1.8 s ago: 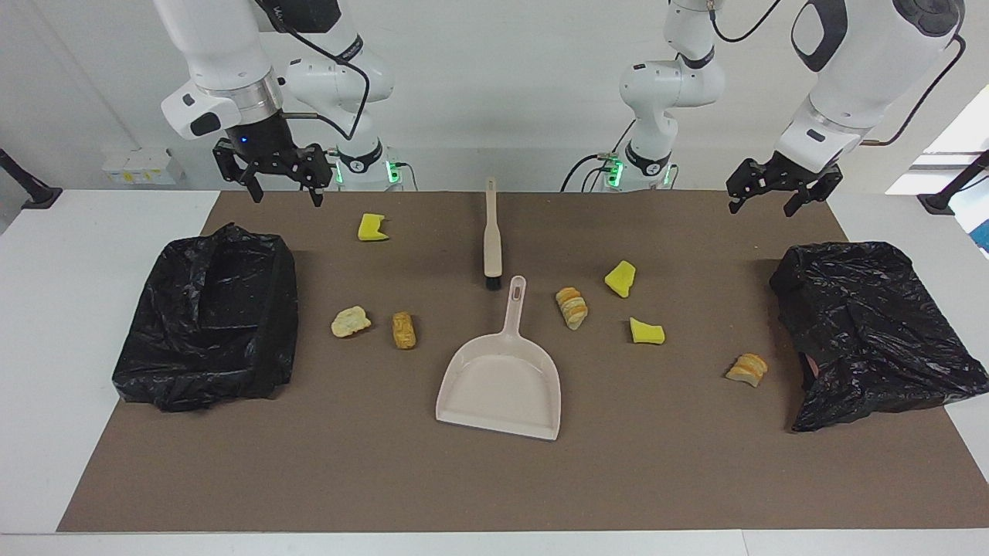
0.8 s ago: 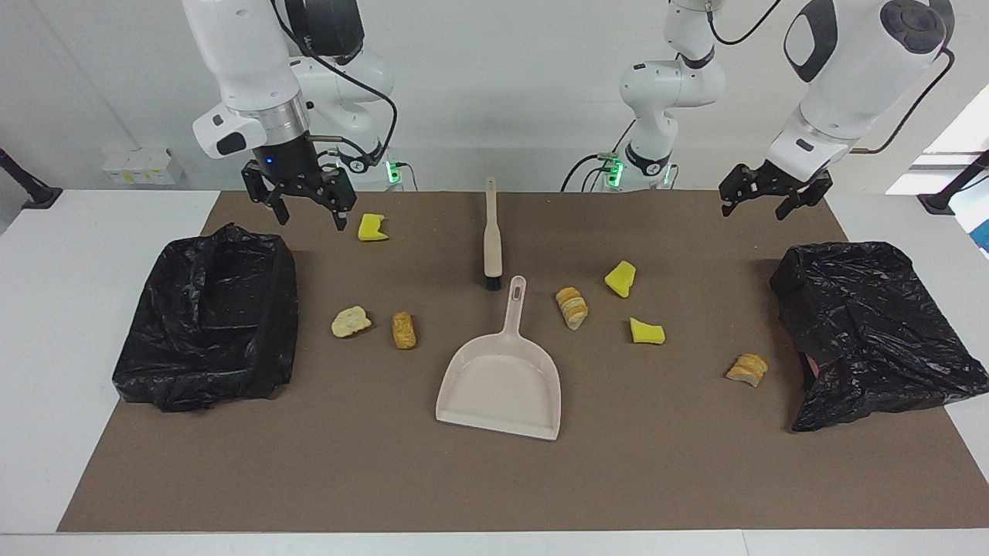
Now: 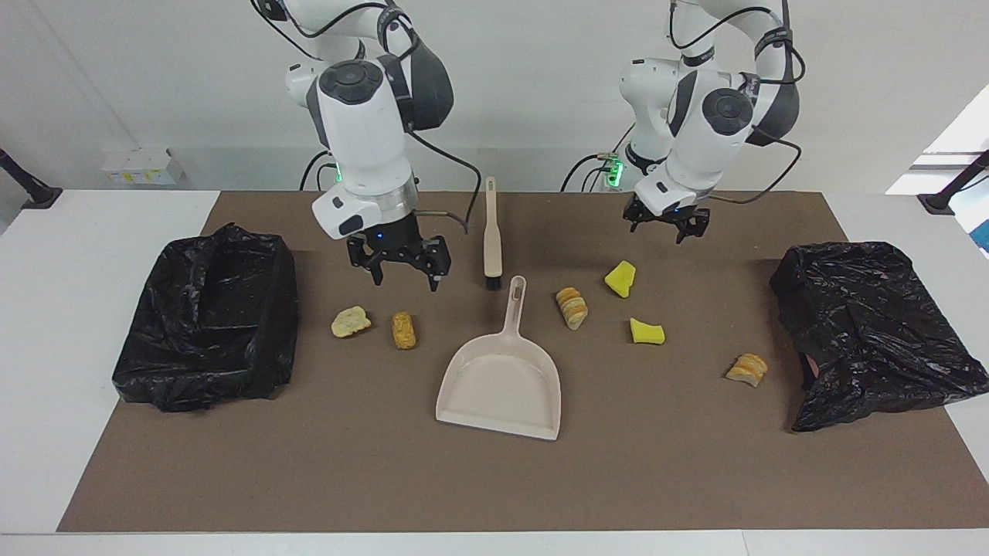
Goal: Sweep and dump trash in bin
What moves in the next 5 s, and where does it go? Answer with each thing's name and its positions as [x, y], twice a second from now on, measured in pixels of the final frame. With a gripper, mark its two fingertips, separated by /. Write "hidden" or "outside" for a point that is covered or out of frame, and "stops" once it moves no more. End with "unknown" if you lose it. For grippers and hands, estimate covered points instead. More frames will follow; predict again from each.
beige dustpan: [501, 375] [501, 375] [501, 375] [501, 375] [501, 375] [510, 374] [521, 375] [500, 358] [478, 336] [481, 319] [497, 317]
beige hand brush: [493, 239] hidden hidden hidden hidden [484, 239] [530, 244] [591, 267] [670, 293] [748, 323] [775, 344]
striped croissant piece: [572, 307] [572, 307] [572, 307] [572, 307] [572, 307] [572, 307] [572, 307] [588, 315] stops
robot's left gripper: [634, 230]/[677, 240] [562, 224]/[601, 233] [501, 203]/[538, 211] [475, 205]/[510, 213] [472, 208]/[501, 214] [484, 209]/[494, 211] [519, 212]/[529, 212] [567, 231]/[578, 229] [650, 254]/[662, 253] [735, 276]/[747, 276] [780, 313]/[793, 314]
robot's right gripper: [381, 282]/[432, 287] [455, 309]/[504, 315] [489, 323]/[534, 326] [491, 323]/[534, 326] [498, 315]/[526, 319] [511, 319]/[525, 320] [489, 317]/[504, 312] [445, 312]/[458, 303] [413, 309]/[420, 296] [423, 305]/[426, 292] [444, 310]/[446, 297]

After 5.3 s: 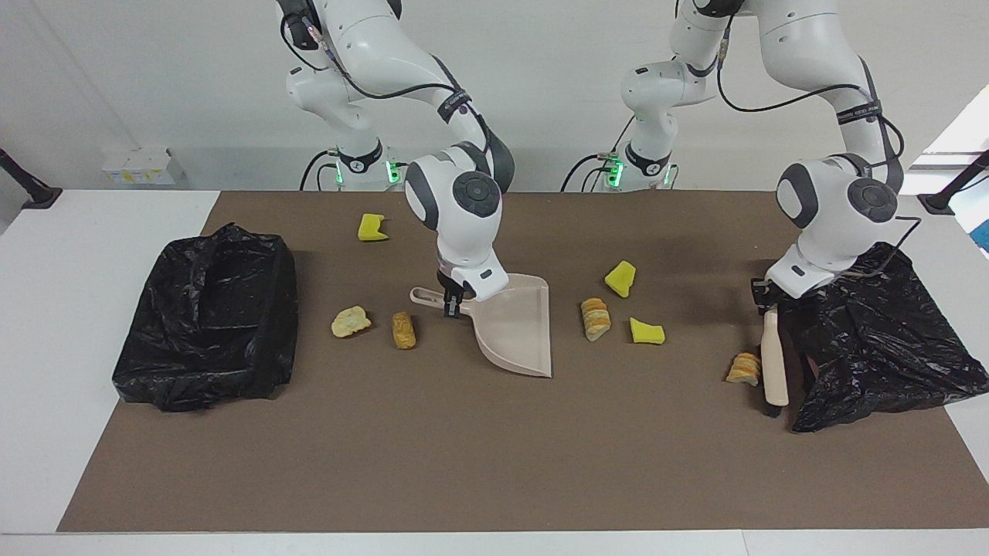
beige hand brush: [773, 352] [709, 337] [628, 321] [565, 304] [561, 285] [612, 271] [642, 252] [630, 245] [591, 261] [550, 275] [518, 281]
striped croissant piece: [595, 318] [595, 318] [569, 306] [547, 295] [544, 297] [536, 298] [536, 298] [536, 298] [535, 299] [514, 307] [489, 316]
striped croissant piece: [743, 369] [685, 357] [608, 347] [545, 339] [524, 338] [524, 338] [524, 338] [524, 338] [524, 338] [515, 339] [501, 341]
yellow and green sponge piece: [620, 278] [620, 278] [620, 278] [620, 278] [620, 278] [620, 278] [620, 278] [617, 281] [594, 301] [552, 320] [517, 329]
yellow sponge piece: [646, 332] [646, 332] [601, 320] [558, 309] [544, 303] [564, 289] [564, 289] [564, 289] [564, 290] [541, 297] [516, 304]
robot's left gripper: [763, 311]/[776, 313] [701, 295]/[713, 297] [620, 285]/[632, 286] [546, 265]/[557, 267] [540, 246]/[551, 247] [595, 234]/[605, 233] [615, 216]/[624, 212] [598, 217]/[607, 213] [561, 236]/[569, 232] [525, 250]/[535, 249] [500, 243]/[510, 244]

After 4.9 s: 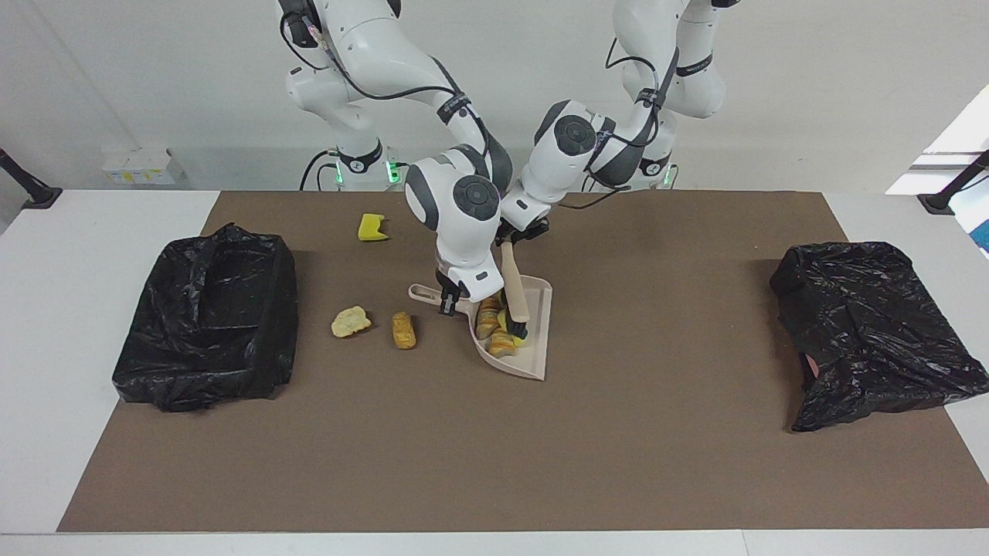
beige dustpan: [502, 321] [502, 321] [496, 324] [495, 319] [486, 318] [485, 317] [465, 316] [398, 313] [301, 300] [222, 290] [162, 282]
beige hand brush: [512, 281] [559, 280] [584, 287] [577, 289] [552, 279] [553, 277] [550, 267] [541, 238] [537, 232] stops
striped croissant piece: [488, 317] [491, 315] [485, 317] [484, 313] [477, 313] [476, 313] [456, 311] [391, 306] [296, 293] [219, 281] [167, 273]
striped croissant piece: [501, 341] [504, 340] [496, 343] [497, 337] [491, 336] [488, 336] [468, 335] [401, 334] [302, 322] [221, 312] [168, 306]
yellow and green sponge piece: [513, 329] [538, 327] [559, 329] [555, 329] [536, 326] [526, 328] [502, 328] [441, 325] [345, 312] [267, 306] [215, 305]
yellow sponge piece: [515, 304] [522, 300] [519, 303] [515, 296] [505, 293] [502, 292] [484, 290] [426, 283] [335, 270] [261, 262] [211, 258]
robot's left gripper: [498, 244]/[508, 245] [539, 244]/[550, 243] [565, 252]/[575, 251] [562, 253]/[573, 253] [528, 238]/[539, 239] [518, 239]/[530, 240] [546, 229]/[557, 230] [533, 200]/[543, 199] [521, 202]/[532, 201] [528, 219]/[562, 213] [585, 249]/[621, 242]
robot's right gripper: [446, 312]/[449, 299] [445, 312]/[448, 299] [438, 312]/[442, 299] [436, 311]/[439, 299] [431, 313]/[433, 300] [431, 313]/[432, 300] [421, 311]/[424, 298] [344, 308]/[350, 294] [229, 290]/[236, 277] [147, 271]/[157, 258] [80, 256]/[90, 242]

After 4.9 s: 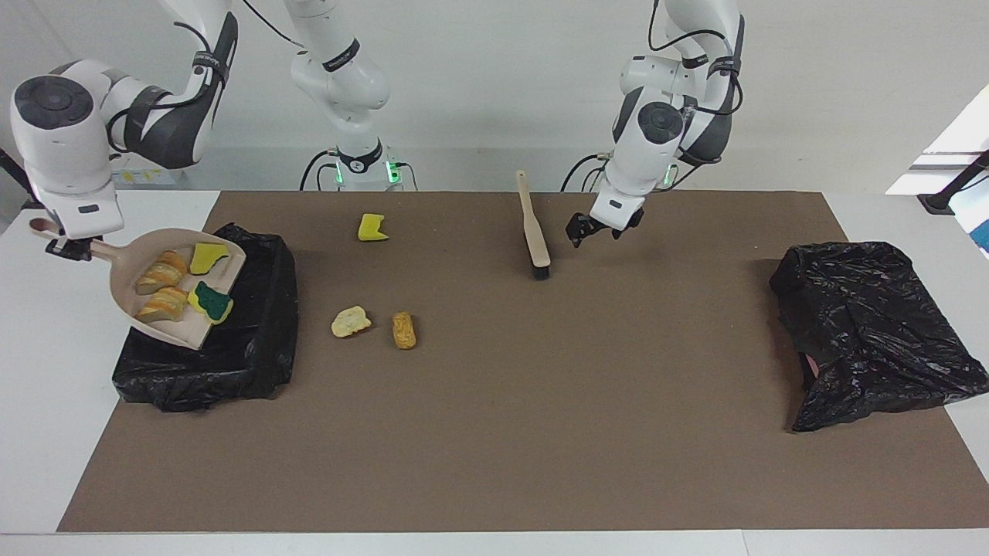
beige dustpan: [164, 283] [153, 280] [151, 273] [170, 261] [239, 281] [304, 303] [372, 332] [458, 363] [527, 384] [553, 378] [567, 372]
striped croissant piece: [162, 272] [198, 281] [233, 283] [253, 289] hidden hidden [253, 289] stops
striped croissant piece: [162, 304] [204, 315] [223, 315] [212, 340] stops
yellow and green sponge piece: [210, 303] [241, 320] [243, 314] [229, 349] stops
yellow sponge piece: [207, 256] [233, 270] [244, 263] [249, 259] [237, 262] stops
robot's left gripper: [576, 245]/[612, 237] [656, 267]/[695, 268] [719, 268]/[763, 271] [757, 240]/[805, 241] [759, 220]/[807, 219] [757, 212]/[806, 211] stops
robot's right gripper: [85, 256]/[95, 243] [70, 257]/[77, 242] [76, 252]/[79, 236] [97, 237]/[100, 221] [160, 240]/[166, 226] [241, 247]/[255, 238] [328, 267]/[345, 262] [429, 302]/[447, 301] [514, 322]/[529, 320] [545, 317]/[560, 316] [541, 318]/[564, 316]

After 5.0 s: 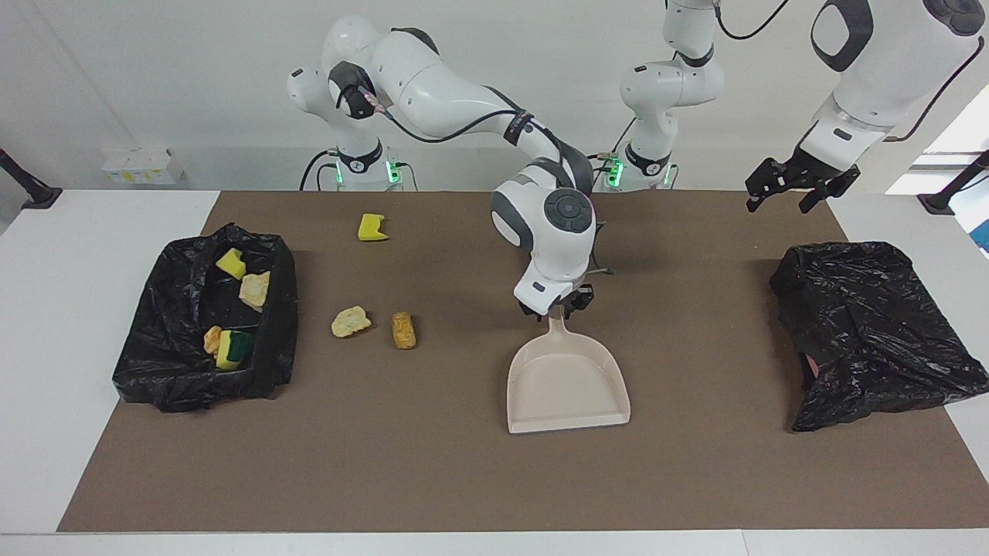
beige dustpan: [567, 372] [567, 372] [567, 372] [567, 372] [567, 372] [567, 372] [567, 372] [567, 372] [571, 379] [582, 387] [588, 381]
beige hand brush: hidden hidden [535, 232] [535, 232] [535, 232] [535, 232] [532, 230] [501, 223] [431, 233] [354, 268] [326, 303]
robot's left gripper: [753, 208]/[802, 208] [753, 208]/[802, 208] [753, 208]/[802, 208] [752, 208]/[801, 208] [706, 220]/[758, 221] [635, 263]/[685, 264] [555, 303]/[599, 303] [529, 308]/[569, 307] [546, 313]/[560, 312] [586, 316]/[600, 319] [629, 319]/[641, 327]
robot's right gripper: [541, 318]/[564, 316] [529, 311]/[572, 307] [514, 272]/[562, 268] [517, 211]/[560, 207] [513, 192]/[549, 188] [510, 189]/[542, 186] [522, 189]/[532, 189] [505, 178]/[516, 179] [436, 181]/[447, 184] [359, 212]/[371, 215] [322, 250]/[334, 251]

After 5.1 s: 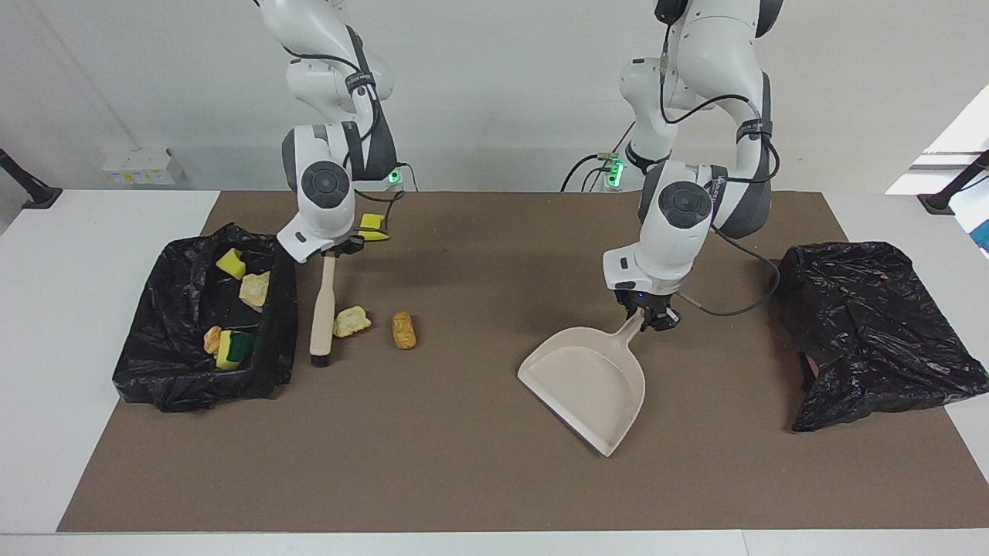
beige dustpan: [589, 380] [574, 353] [549, 320] [533, 298] [535, 298] [549, 301] [555, 292] [555, 292] [554, 291] [552, 290] [541, 290]
beige hand brush: [323, 307] [371, 308] [424, 310] [487, 307] [501, 281] [453, 249] [401, 230] [367, 208] [359, 204] [367, 214] [381, 236]
yellow sponge piece: [372, 227] [372, 227] [372, 227] [372, 227] [372, 227] [372, 227] [372, 227] [372, 227] [372, 227] [381, 236] [395, 251]
pale bread chunk: [351, 321] [395, 315] [446, 315] [504, 317] [525, 309] [539, 312] [544, 303] [544, 303] [543, 301] [541, 301] [532, 300]
golden brown bread piece: [403, 330] [419, 333] [456, 339] [508, 338] [530, 329] [542, 332] [542, 323] [542, 323] [541, 322] [541, 321] [533, 320]
robot's left gripper: [631, 319]/[643, 328] [636, 313]/[644, 325] [610, 286]/[615, 297] [591, 274]/[595, 285] [592, 276]/[596, 287] [609, 283]/[612, 294] [616, 281]/[617, 293] [616, 281]/[617, 293] [614, 281]/[616, 293] [613, 280]/[615, 291] [600, 273]/[603, 285]
robot's right gripper: [325, 253]/[337, 254] [375, 252]/[386, 252] [425, 259]/[435, 260] [496, 257]/[506, 257] [501, 230]/[512, 230] [457, 196]/[468, 197] [415, 180]/[425, 184] [383, 157]/[393, 162] [372, 153]/[381, 158] [382, 170]/[392, 174] [396, 194]/[405, 197]

